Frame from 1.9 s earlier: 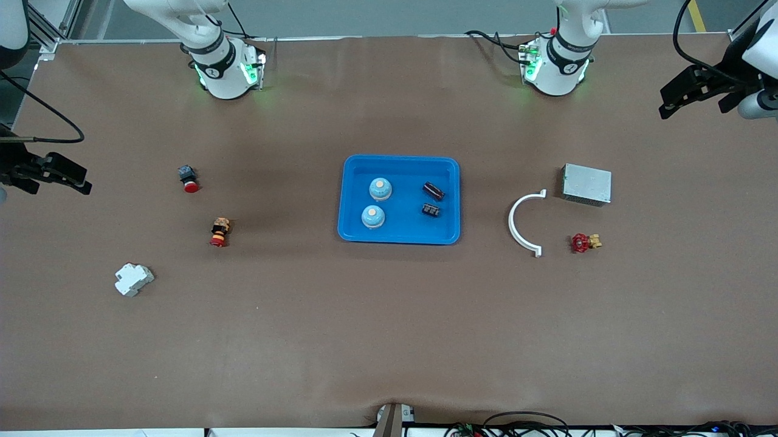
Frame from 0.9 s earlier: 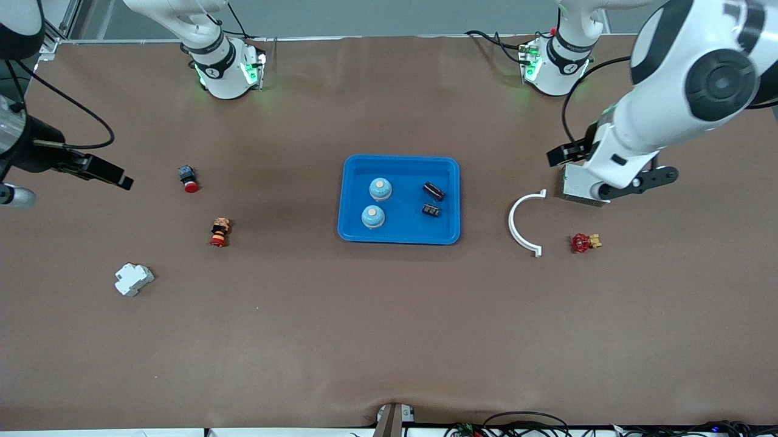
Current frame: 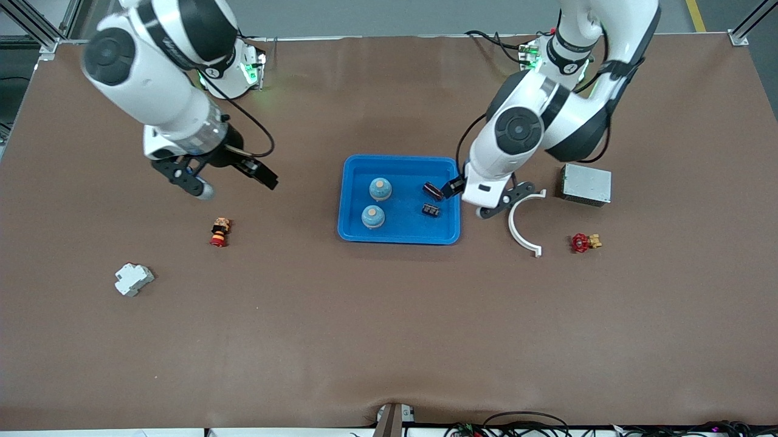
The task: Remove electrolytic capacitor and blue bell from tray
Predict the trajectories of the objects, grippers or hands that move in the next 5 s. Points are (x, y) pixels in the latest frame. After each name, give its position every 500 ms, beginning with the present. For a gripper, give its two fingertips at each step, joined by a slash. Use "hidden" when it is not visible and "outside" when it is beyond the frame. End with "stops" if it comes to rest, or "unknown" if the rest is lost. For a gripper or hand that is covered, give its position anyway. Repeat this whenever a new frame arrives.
blue bell: (381, 188) (381, 188) (381, 188) (381, 188) (381, 188) (381, 188) (381, 188) (381, 188) (379, 190) (329, 201) (251, 214)
dark brown electrolytic capacitor: (433, 191) hidden hidden hidden hidden (445, 188) (490, 194) (533, 209) (551, 223) stops
robot's left gripper: (453, 192)/(483, 175) (427, 195)/(450, 177) (415, 201)/(431, 184) (423, 194)/(436, 179) (427, 187)/(434, 179) (435, 189)/(442, 181) (491, 186)/(499, 177) (542, 203)/(549, 194) (547, 224)/(553, 216) (542, 229)/(553, 215) (533, 235)/(548, 208)
robot's right gripper: (244, 166)/(275, 185) (304, 160)/(330, 180) (340, 167)/(365, 185) (352, 176)/(375, 194) (360, 187)/(383, 205) (364, 187)/(387, 205) (370, 180)/(393, 197) (370, 184)/(389, 197) (372, 187)/(388, 200) (322, 197)/(343, 209) (237, 208)/(263, 215)

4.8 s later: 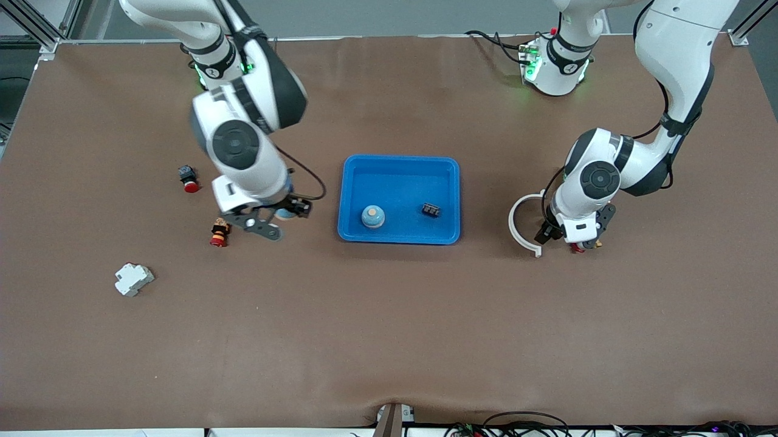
blue bell: (286, 210) (209, 218) (162, 233) (154, 242) (162, 241) (173, 237) (180, 234) stops
black electrolytic capacitor: (430, 210) (430, 210) (430, 210) (430, 210) (434, 213) (439, 217) (454, 217) (475, 211) hidden (582, 216) (585, 217)
robot's left gripper: (541, 236)/(556, 211) (502, 232)/(516, 204) (446, 225)/(456, 196) (431, 224)/(439, 195) (433, 216)/(436, 203) (436, 216)/(440, 206) (455, 214)/(460, 203) (501, 200)/(509, 190) (540, 200)/(549, 191) (575, 204)/(584, 195) (586, 204)/(597, 196)
robot's right gripper: (276, 203)/(300, 212) (199, 213)/(226, 218) (151, 234)/(178, 233) (138, 244)/(163, 242) (156, 243)/(179, 242) (163, 238)/(185, 237) (171, 236)/(192, 235) (160, 238)/(191, 237) (158, 228)/(193, 233) (241, 215)/(274, 230) (314, 219)/(340, 238)

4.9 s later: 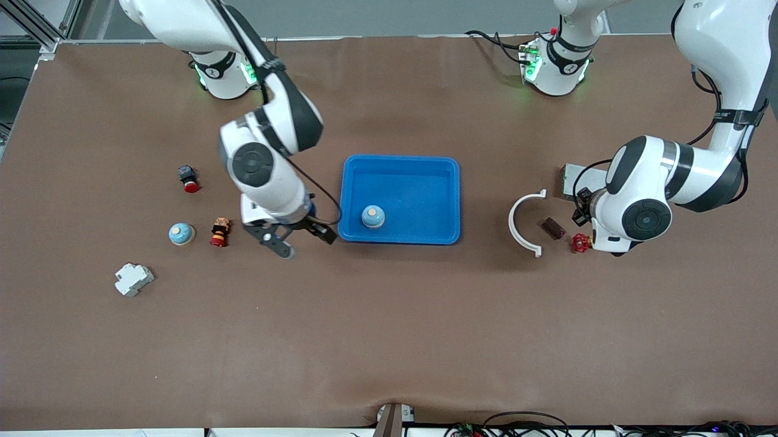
blue bell: (373, 216) (373, 216) (373, 216) (373, 216) (373, 216) (373, 216) (374, 206) (307, 216) (233, 228) (205, 241) (182, 254)
black electrolytic capacitor: (581, 216) (603, 224) (630, 230) (628, 236) (625, 241) stops
robot's left gripper: (585, 204)/(595, 196) (608, 212)/(619, 205) (631, 220)/(642, 213) (628, 238)/(638, 232) (624, 247)/(633, 240) (622, 248)/(631, 242) (620, 256)/(642, 243) (623, 267)/(653, 251) (647, 263)/(687, 246) (678, 240)/(731, 230) (663, 215)/(721, 206)
robot's right gripper: (302, 219)/(329, 238) (352, 212)/(377, 232) (362, 206)/(386, 225) (359, 206)/(383, 224) (359, 207)/(383, 224) (365, 210)/(381, 223) (368, 199)/(384, 211) (317, 211)/(337, 222) (222, 225)/(245, 229) (175, 238)/(200, 239) (153, 252)/(177, 251)

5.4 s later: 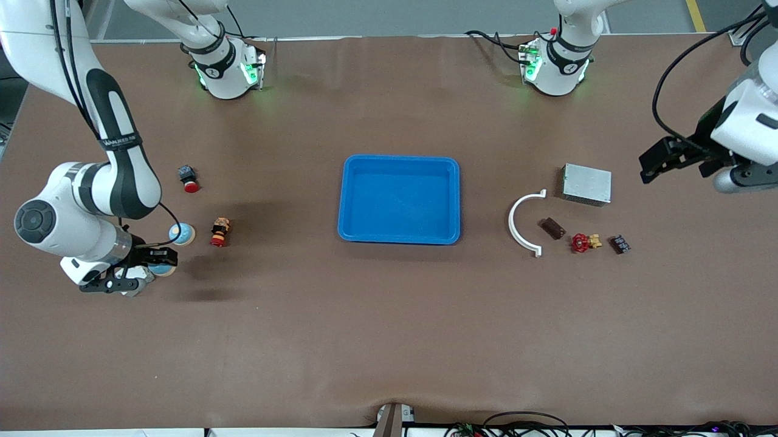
robot's left gripper: (646, 179)/(700, 173) (654, 145)/(708, 140) (659, 136)/(714, 131) (656, 135)/(710, 131) (653, 138)/(706, 133) stops
robot's right gripper: (151, 264)/(174, 263) (156, 273)/(178, 271) (159, 278)/(181, 277) (159, 277)/(181, 275) (157, 277)/(181, 275) (155, 276)/(186, 273) (132, 267)/(166, 264) (97, 238)/(135, 237) (75, 194)/(118, 195) (48, 177)/(94, 178) (32, 176)/(81, 178)

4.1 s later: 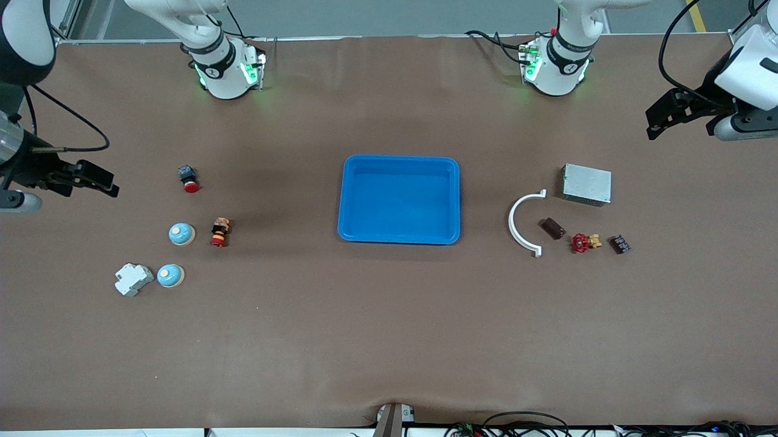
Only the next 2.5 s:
robot's right gripper: (73, 192)/(116, 193) (46, 177)/(93, 177) (31, 176)/(80, 178) stops

